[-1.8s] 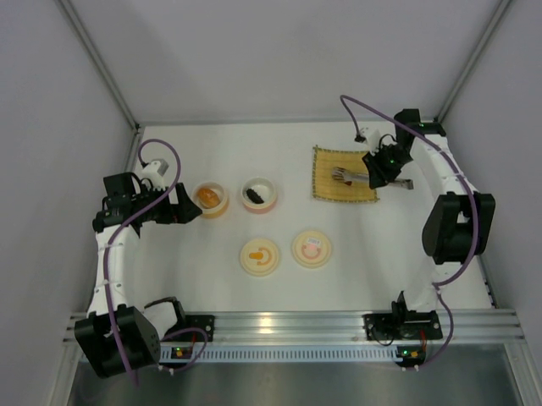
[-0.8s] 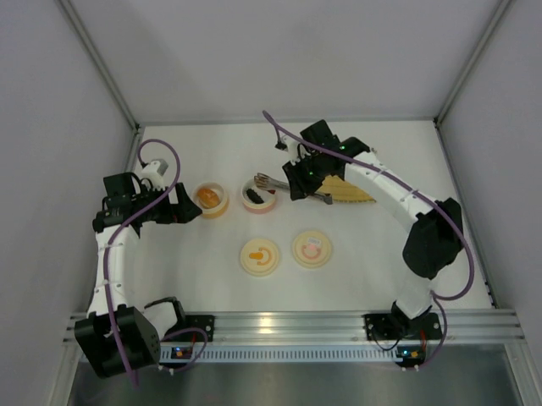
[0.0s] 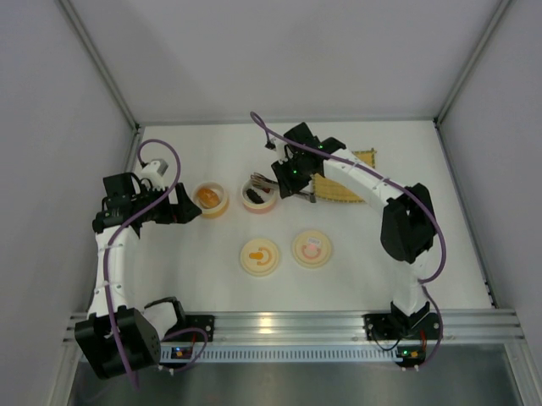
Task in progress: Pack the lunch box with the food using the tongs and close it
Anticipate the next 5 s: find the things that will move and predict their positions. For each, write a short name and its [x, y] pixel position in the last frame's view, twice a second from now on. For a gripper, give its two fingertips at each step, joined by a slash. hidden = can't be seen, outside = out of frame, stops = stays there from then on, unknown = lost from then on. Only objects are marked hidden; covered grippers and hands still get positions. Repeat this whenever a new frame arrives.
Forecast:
metal tongs: [281, 187] [281, 187] [305, 162] [385, 173] [410, 182] [406, 178] [394, 179] [390, 181] stops
robot's left gripper: [177, 209]/[200, 210] [177, 209]/[200, 210] [175, 208]/[199, 210] [175, 207]/[199, 210] [177, 207]/[200, 210] [178, 206]/[201, 209] [178, 206]/[200, 208] [177, 205]/[200, 207] [172, 197]/[196, 199] [170, 197]/[194, 199] [202, 215]/[220, 233]
robot's right gripper: [282, 196]/[286, 193] [281, 198]/[288, 193] [307, 172]/[314, 167] [380, 190]/[387, 188] [407, 194]/[412, 189] [405, 188]/[409, 181] [397, 191]/[400, 182] [395, 197]/[401, 181] [394, 189]/[401, 170] [384, 163]/[399, 140] [362, 220]/[380, 202]

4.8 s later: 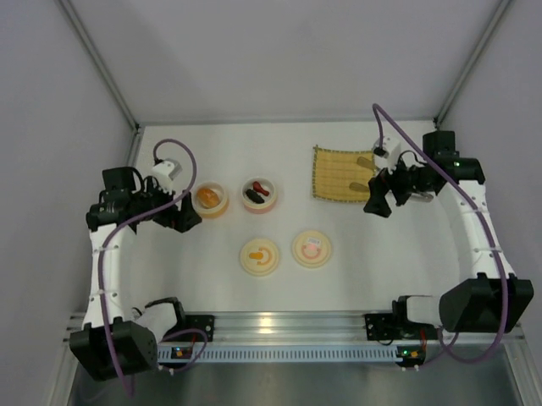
robot's left gripper: [179, 208]/[202, 219] [225, 236]/[236, 249] [233, 250]/[242, 255] [236, 250]/[244, 252] [246, 253]/[247, 253] [246, 252]/[247, 253] [244, 254]/[245, 254] [244, 254]/[245, 254] [233, 232]/[254, 235] [242, 228]/[266, 242] [254, 246]/[270, 261]
robot's right gripper: [365, 209]/[381, 189] [341, 226]/[359, 210] [293, 230]/[310, 226] [274, 240]/[284, 240] [266, 256]/[278, 257] [264, 252]/[274, 253] [263, 256]/[269, 257] [254, 253]/[259, 253] [274, 227]/[284, 219] [334, 209]/[356, 199] [365, 205]/[390, 201]

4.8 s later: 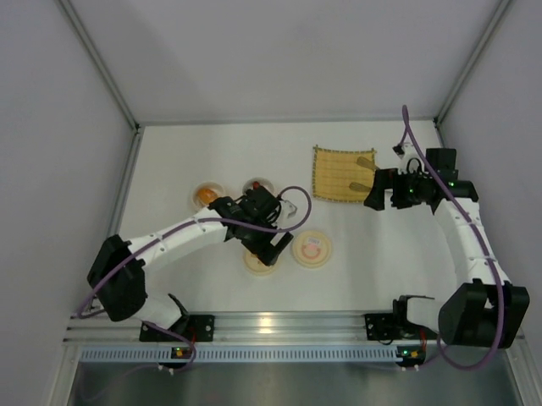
cream lid with orange handle: [261, 256] [261, 256] [261, 256] [256, 258] [249, 233] [230, 203] [208, 188] [204, 192] stops
robot's left gripper: [254, 243]/[274, 262] [255, 246]/[267, 256] [259, 250]/[266, 256] [256, 253]/[257, 254] [254, 238]/[254, 238] [205, 174]/[206, 174] [206, 184]/[207, 184] [201, 188]/[201, 188] [206, 188]/[207, 188] stops
robot's right gripper: [365, 203]/[390, 199] [364, 205]/[389, 203] [364, 205]/[388, 203] [362, 207]/[385, 205] [361, 208]/[385, 206] [360, 209]/[382, 206] [359, 212]/[381, 210] stops

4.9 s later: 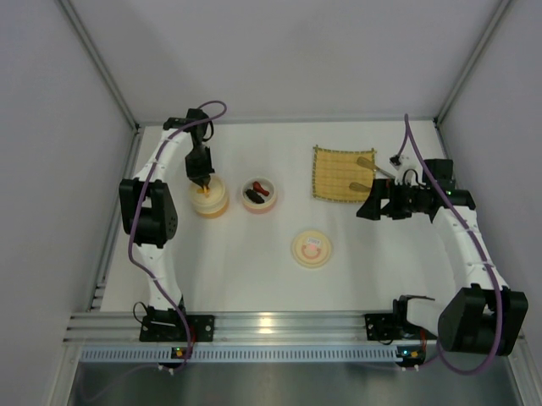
cream lid with orange handle: [207, 193] [208, 195] [209, 196] [212, 199] [212, 207] [210, 212] stops
round yellow lunch box bowl: [210, 200] [210, 200] [211, 201] [213, 202] [213, 210] [211, 215] stops
robot's left gripper: [205, 188]/[206, 188] [206, 191]/[207, 190] [207, 192]/[208, 191] [211, 194]/[212, 194] [211, 201]/[212, 202] [210, 205]/[211, 206] [208, 208]/[209, 211] [207, 207]/[210, 219] [207, 197]/[211, 211] [204, 199]/[211, 208] [198, 199]/[207, 207]

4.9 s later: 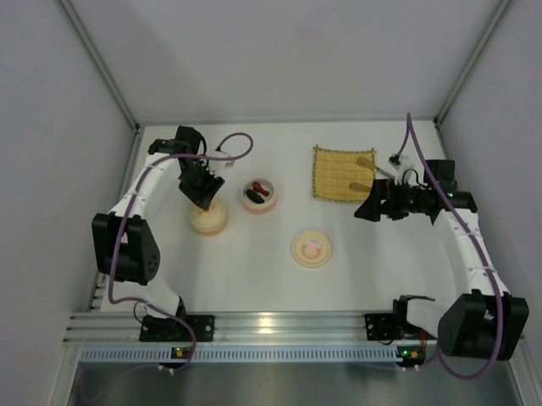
robot's left gripper: [198, 200]/[207, 209] [200, 199]/[208, 206] [202, 211]/[208, 216] [202, 211]/[209, 216] [202, 203]/[211, 209] [203, 203]/[214, 211] [204, 204]/[215, 212] [205, 204]/[215, 213] [205, 203]/[216, 212] [205, 198]/[208, 200] [201, 208]/[203, 210]

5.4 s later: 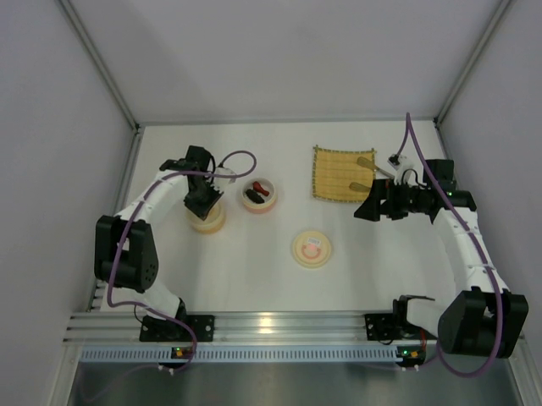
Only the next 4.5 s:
robot's left gripper: [203, 217]/[205, 219] [207, 217]/[214, 224] [214, 197]/[226, 204] [205, 198]/[219, 200] [253, 212]/[262, 216] [296, 221]/[305, 227] [302, 227]/[310, 232] [307, 232]/[310, 233] [308, 234]/[311, 236] [308, 237]/[309, 239]
robot's right gripper: [355, 214]/[375, 211] [355, 214]/[375, 211] [349, 221]/[366, 215] [320, 254]/[329, 237] [322, 257]/[323, 251] [326, 253]/[326, 234] [317, 261]/[314, 241] [310, 266]/[308, 244] [313, 263]/[312, 243] [318, 255]/[316, 236]

